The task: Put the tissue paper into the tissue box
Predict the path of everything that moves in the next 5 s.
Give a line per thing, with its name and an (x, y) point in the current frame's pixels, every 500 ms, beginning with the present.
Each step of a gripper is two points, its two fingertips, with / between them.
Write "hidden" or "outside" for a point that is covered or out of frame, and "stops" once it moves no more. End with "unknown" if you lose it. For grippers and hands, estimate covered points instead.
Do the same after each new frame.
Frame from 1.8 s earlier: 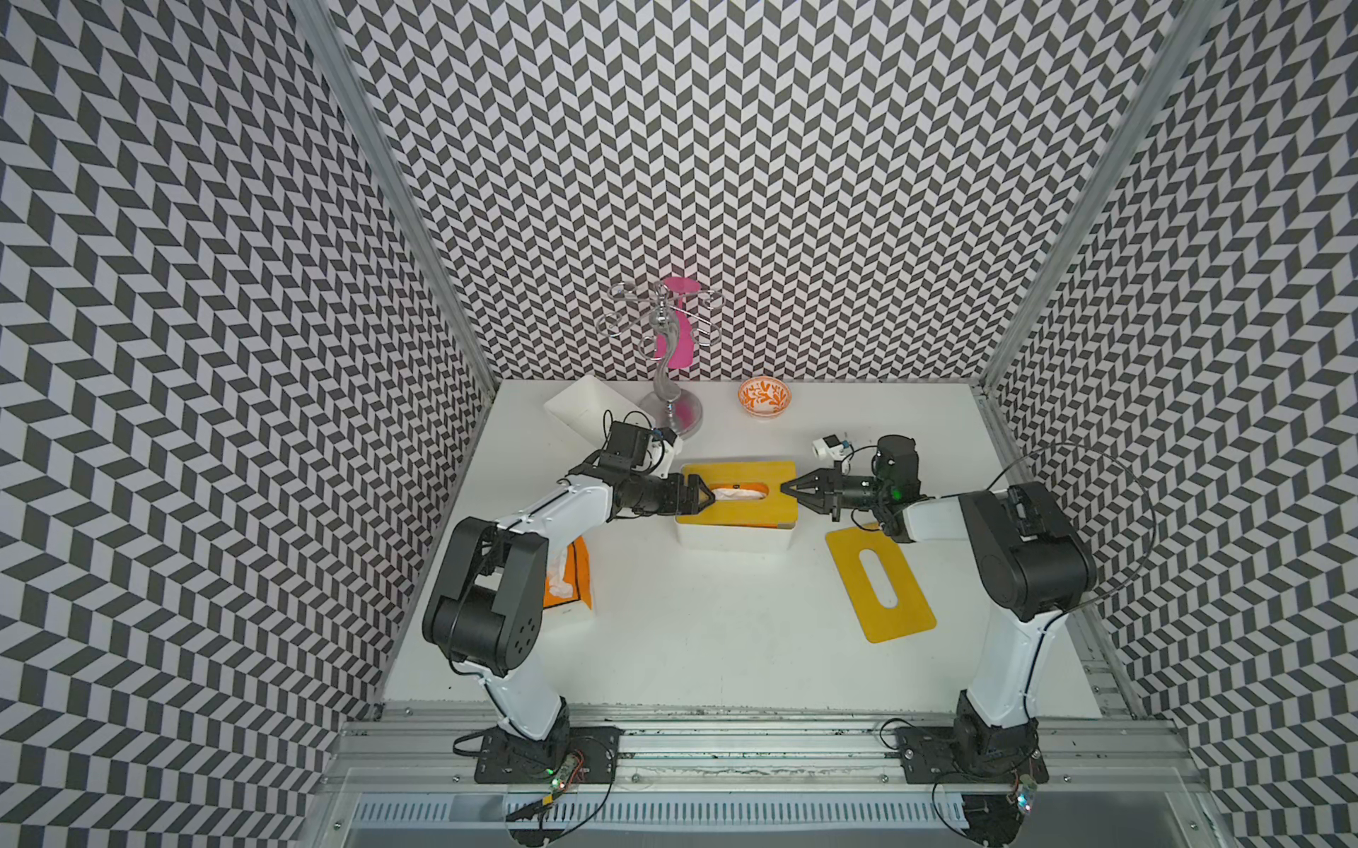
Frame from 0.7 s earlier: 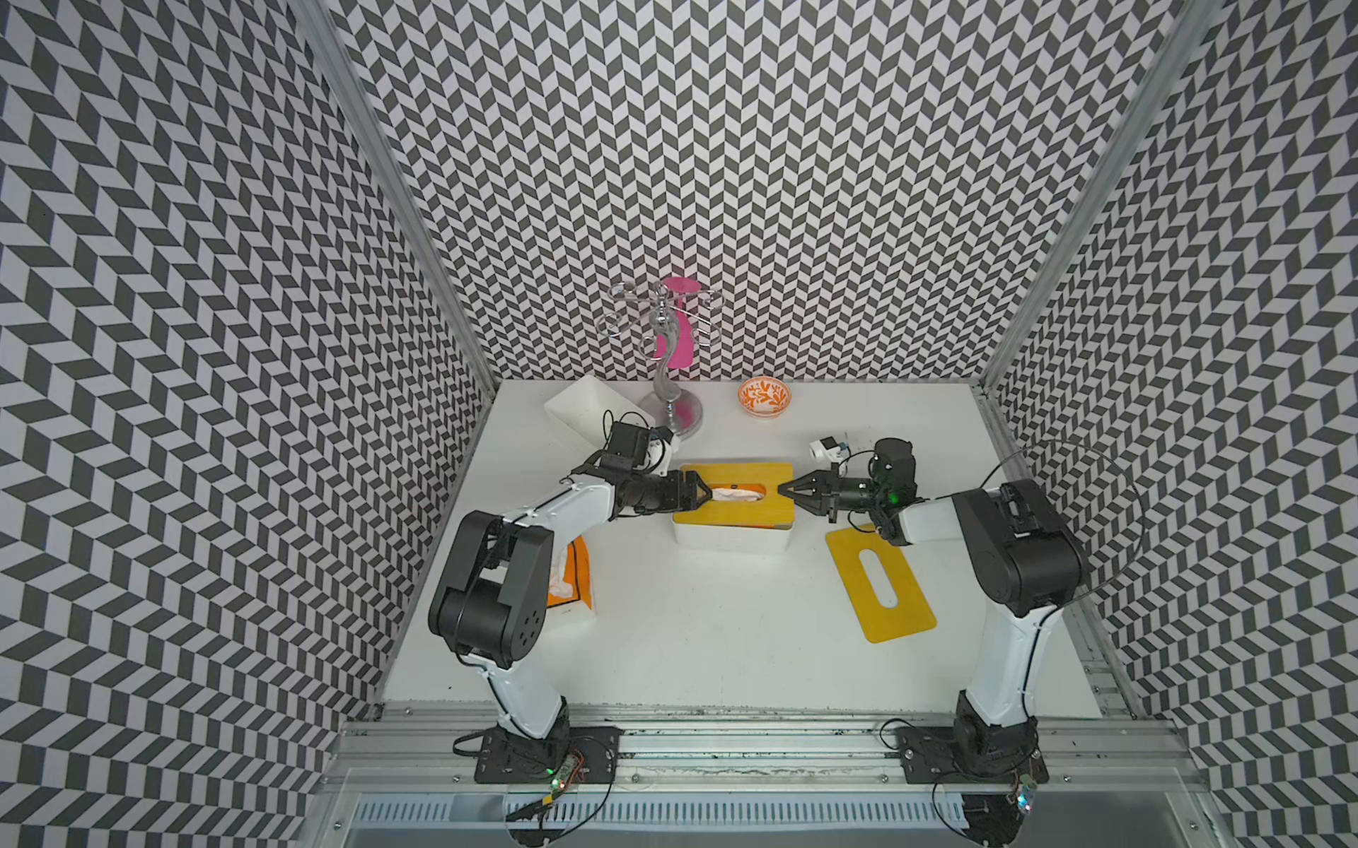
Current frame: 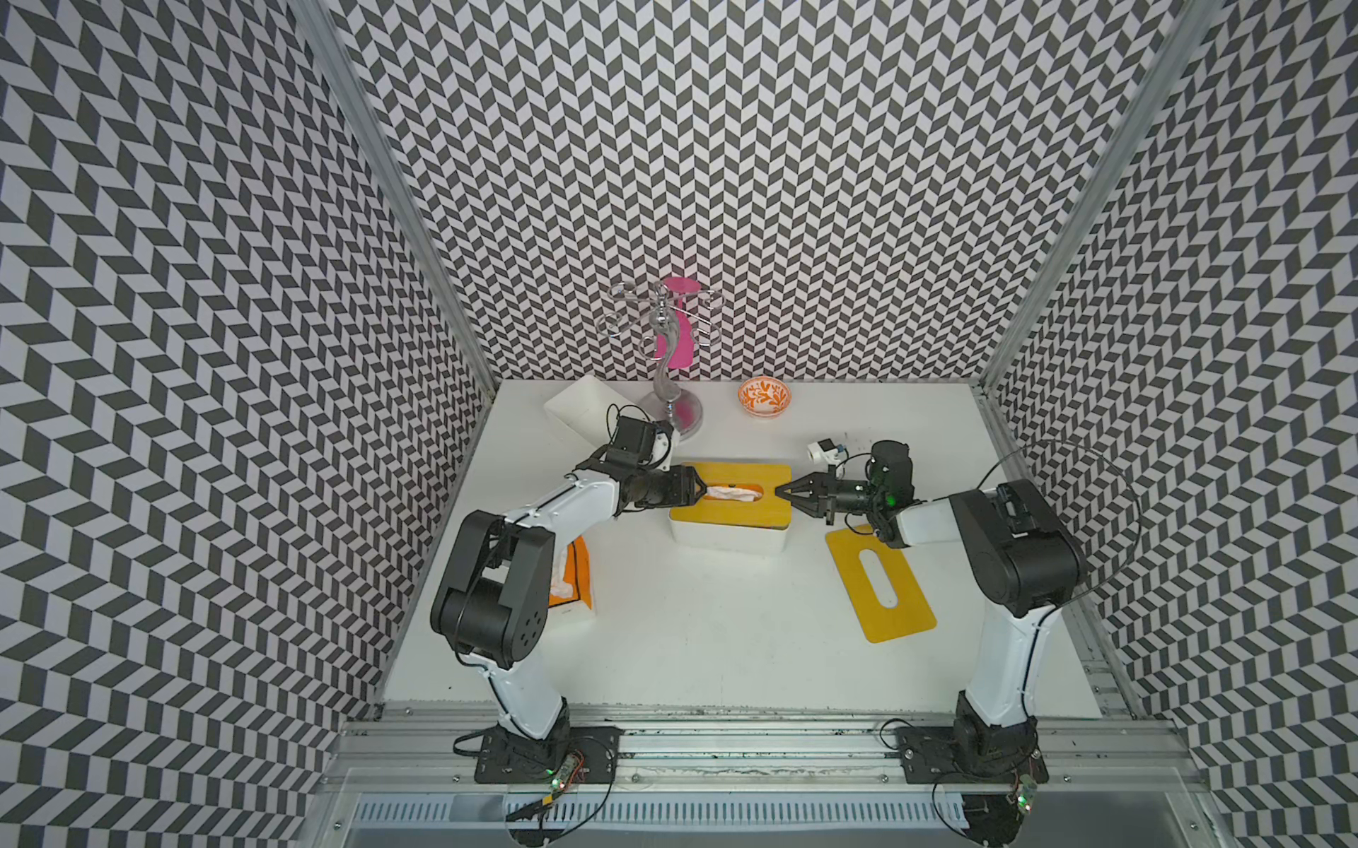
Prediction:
robot's left gripper: (680, 492)/(707, 490) (679, 489)/(705, 488) (679, 487)/(704, 487) (678, 487)/(703, 487) (678, 487)/(702, 487) (675, 488)/(704, 489) (660, 475)/(699, 476) (630, 454)/(675, 453) stops
robot's right gripper: (775, 492)/(775, 494) (773, 491)/(774, 498) (779, 487)/(780, 497) (797, 488)/(800, 500) (803, 493)/(809, 505) (778, 478)/(792, 480) (749, 490)/(768, 471) (742, 495)/(753, 469) (735, 512)/(742, 489) (736, 510)/(742, 495) (739, 502)/(741, 497)

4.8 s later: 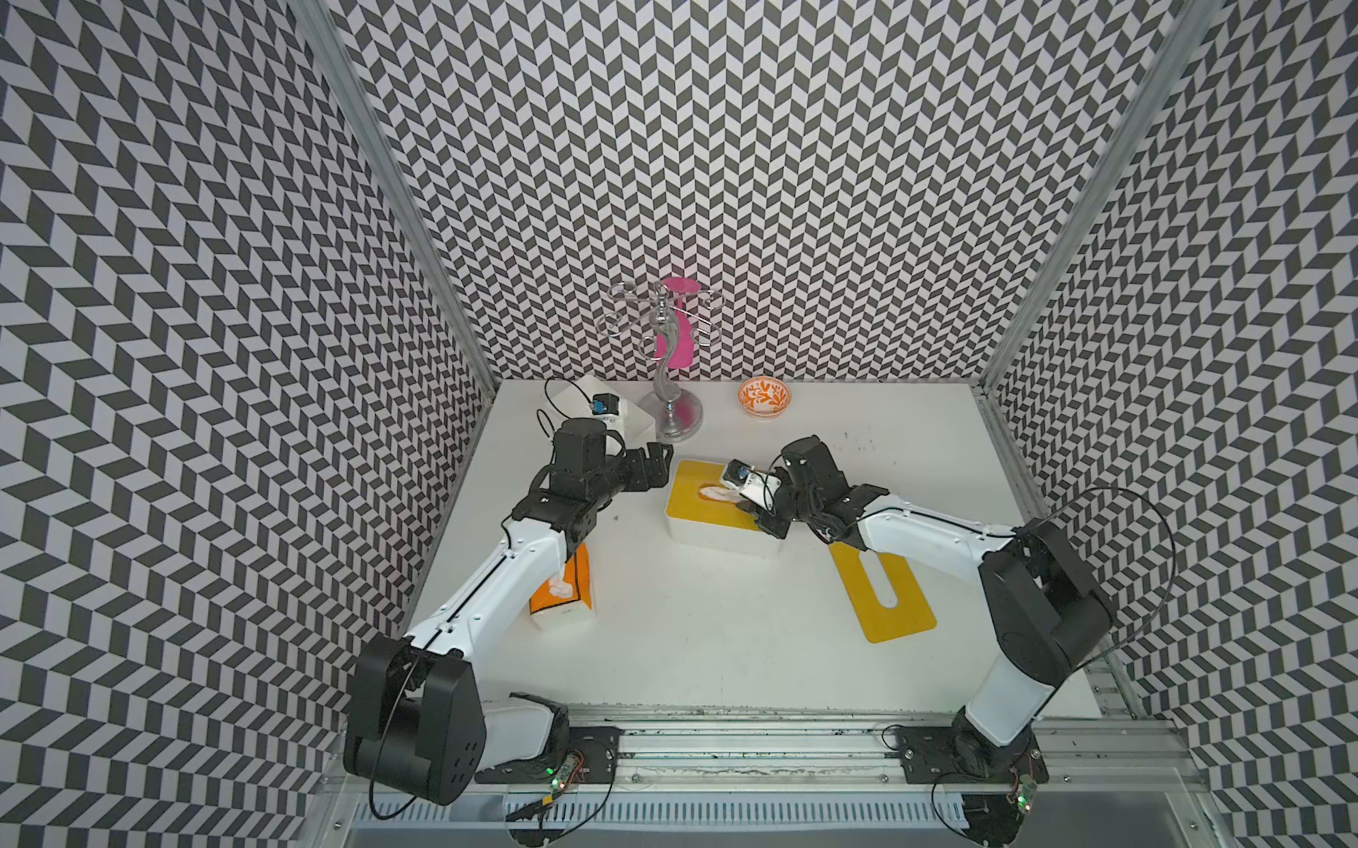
robot's left gripper: (628, 450)/(673, 449) (628, 451)/(673, 449) (628, 451)/(673, 449) (627, 451)/(672, 449) (627, 451)/(672, 449) (627, 451)/(672, 449) (620, 450)/(665, 447) (563, 450)/(615, 436) (553, 449)/(605, 432) stops
robot's right gripper: (737, 506)/(742, 495) (739, 499)/(740, 497) (739, 486)/(740, 484) (746, 493)/(747, 491) (745, 494)/(745, 492) (725, 493)/(734, 470) (721, 505)/(735, 465) (702, 507)/(705, 474) (718, 506)/(716, 485) (714, 500)/(713, 494) (711, 494)/(711, 492)

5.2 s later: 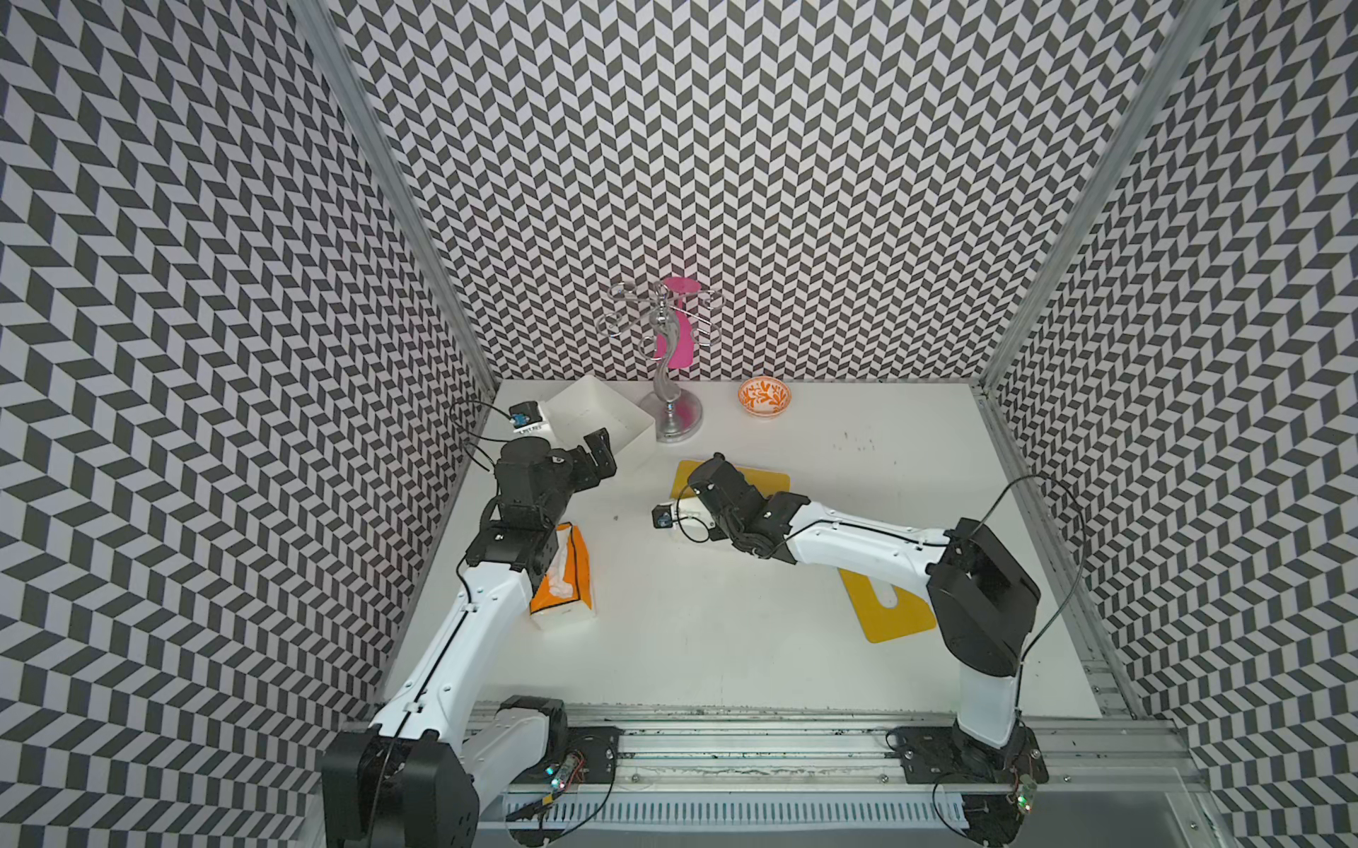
robot's left gripper: (552, 448)/(603, 431) (552, 449)/(603, 432) (553, 449)/(604, 433) (555, 449)/(606, 433) (585, 452)/(631, 440) (633, 488)/(665, 471) (630, 475)/(664, 465) (591, 456)/(637, 452) (580, 457)/(629, 455) (580, 460)/(628, 457) (609, 479)/(647, 470)
robot's right gripper: (713, 489)/(713, 487) (723, 481)/(723, 480) (714, 478)/(716, 468) (710, 477)/(735, 424) (732, 508)/(759, 466) (758, 550)/(776, 523) (714, 546)/(734, 526) (666, 500)/(702, 494) (674, 492)/(713, 490) (667, 482)/(707, 478) (664, 498)/(702, 486)

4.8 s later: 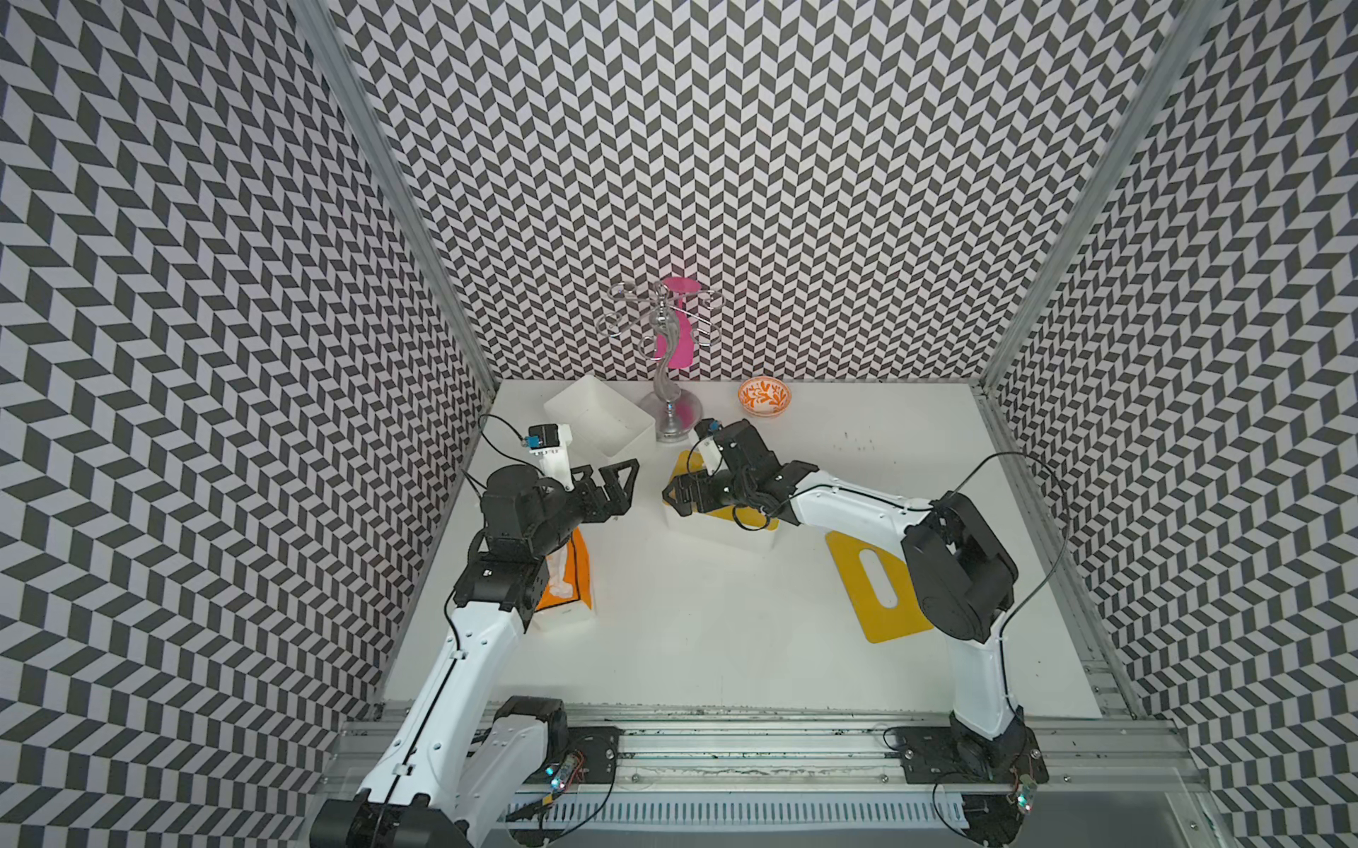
yellow slotted lid: (728, 492) (728, 493) (728, 494) (728, 494) (734, 495) (754, 499) (775, 503) (798, 506) (808, 507) (807, 488) (807, 455)
white tissue box: (726, 505) (726, 506) (726, 507) (726, 507) (732, 507) (752, 512) (773, 516) (796, 519) (806, 519) (805, 500) (805, 468)
white tissue paper: hidden hidden (736, 477) (737, 477) (744, 478) (764, 483) (784, 488) (808, 492) (818, 493) (814, 473) (813, 440)
robot's left gripper: (592, 468)/(637, 463) (623, 481)/(655, 468) (639, 485)/(667, 468) (677, 489)/(704, 473) (673, 484)/(704, 468) (649, 485)/(678, 464) (697, 500)/(724, 479) (746, 517)/(771, 495) (666, 425)/(706, 407) (586, 403)/(638, 392) (584, 420)/(633, 417)
robot's right gripper: (666, 493)/(707, 483) (670, 500)/(709, 487) (715, 484)/(750, 463) (796, 550)/(828, 532) (811, 570)/(840, 557) (823, 578)/(850, 565) (825, 584)/(853, 571) (823, 588)/(854, 580) (797, 586)/(828, 589) (761, 537)/(791, 543) (756, 486)/(790, 492)

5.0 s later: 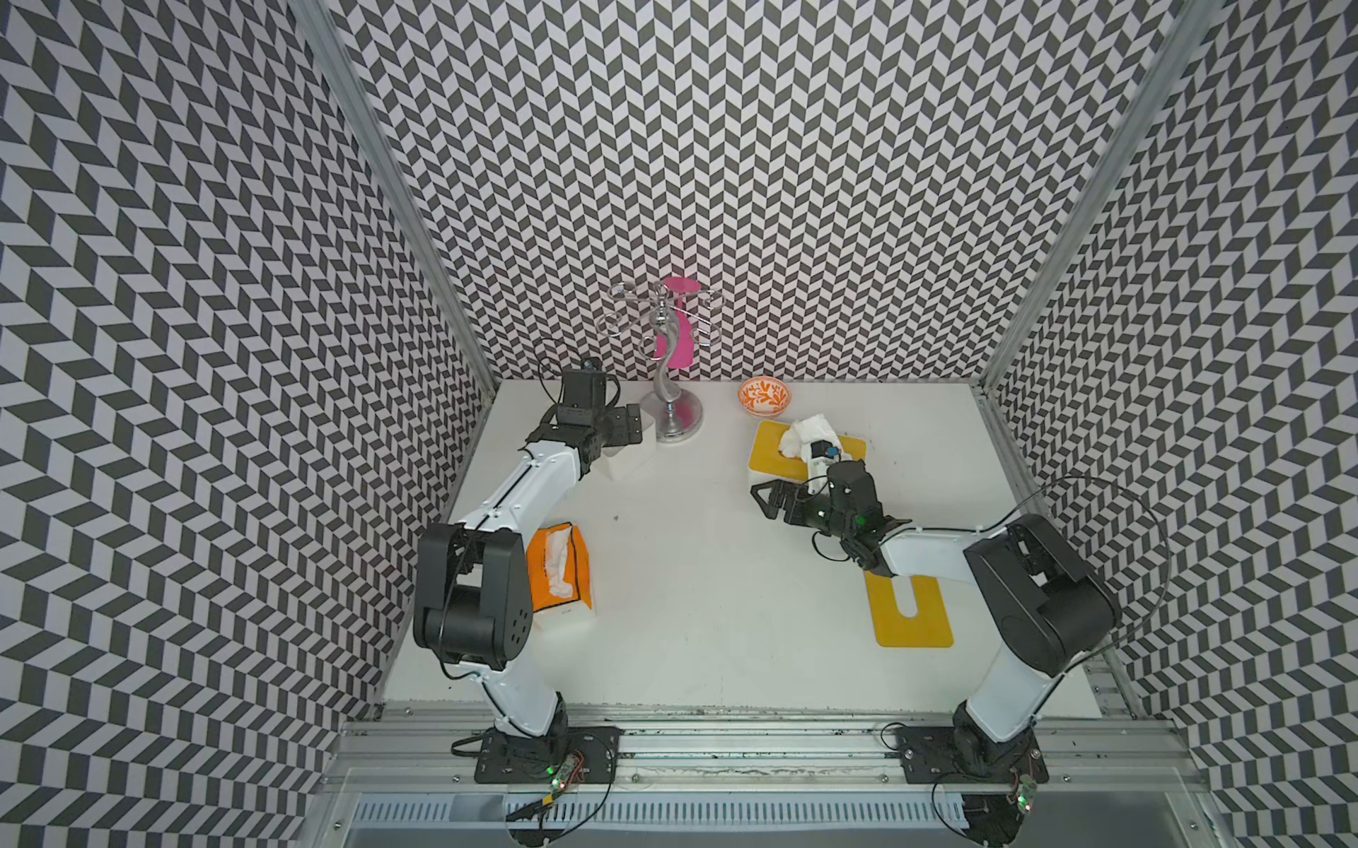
empty white box: (601, 430) (601, 430) (601, 430) (599, 430) (597, 433) (624, 453) (658, 488) (677, 507) stops
robot's left gripper: (584, 420)/(633, 417) (590, 427)/(637, 429) (596, 435)/(641, 440) (607, 440)/(641, 445) (630, 448)/(642, 450) (662, 465)/(663, 465) (698, 488)/(700, 488) (721, 514)/(724, 514) (715, 511)/(738, 511) (595, 461)/(641, 444) (611, 491)/(648, 470)
robot's right gripper: (754, 487)/(788, 494) (782, 483)/(820, 488) (798, 479)/(838, 482) (810, 480)/(848, 480) (825, 494)/(861, 492) (828, 520)/(862, 514) (836, 530)/(869, 521) (833, 540)/(865, 533) (829, 548)/(859, 542) (763, 556)/(793, 550) (724, 527)/(757, 528)

